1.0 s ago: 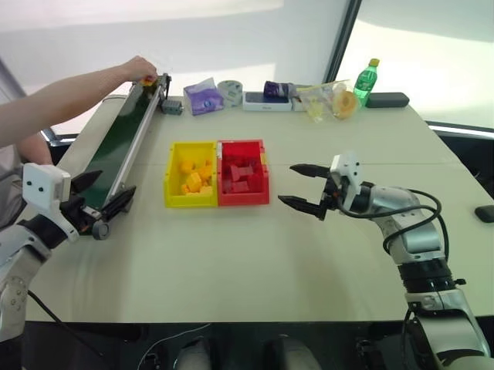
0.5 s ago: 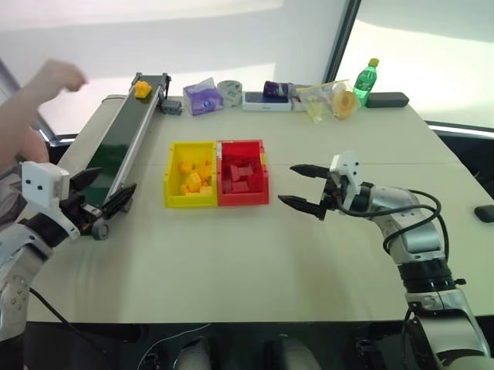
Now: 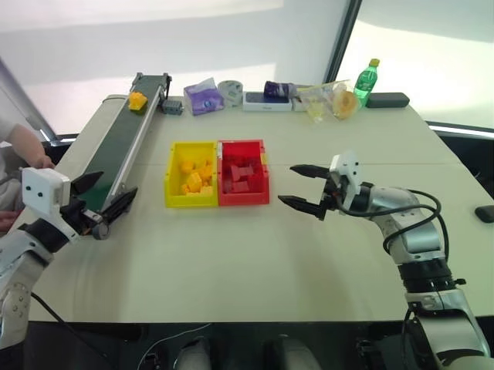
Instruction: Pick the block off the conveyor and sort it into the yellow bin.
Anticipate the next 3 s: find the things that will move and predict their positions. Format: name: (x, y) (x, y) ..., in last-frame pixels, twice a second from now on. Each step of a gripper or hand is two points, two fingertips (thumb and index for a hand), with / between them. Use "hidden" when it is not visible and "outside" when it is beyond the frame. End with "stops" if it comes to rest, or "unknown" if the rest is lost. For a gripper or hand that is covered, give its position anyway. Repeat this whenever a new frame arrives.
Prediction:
yellow toy block: (137, 101) (130, 116) (121, 133) (109, 153) (94, 177) (89, 192) (118, 168)
left gripper: (103, 171)/(138, 187) (55, 196)/(95, 201) (19, 226)/(63, 223) (26, 210)/(69, 208) (59, 184)/(97, 188) (79, 185)/(112, 186) (110, 156)/(138, 156)
hand on the right: (43, 169)/(53, 167) (36, 170)/(47, 169) (34, 171)/(45, 169) (32, 172)/(43, 171) (30, 172)/(41, 171) (32, 169)/(43, 169) (36, 170)/(47, 168)

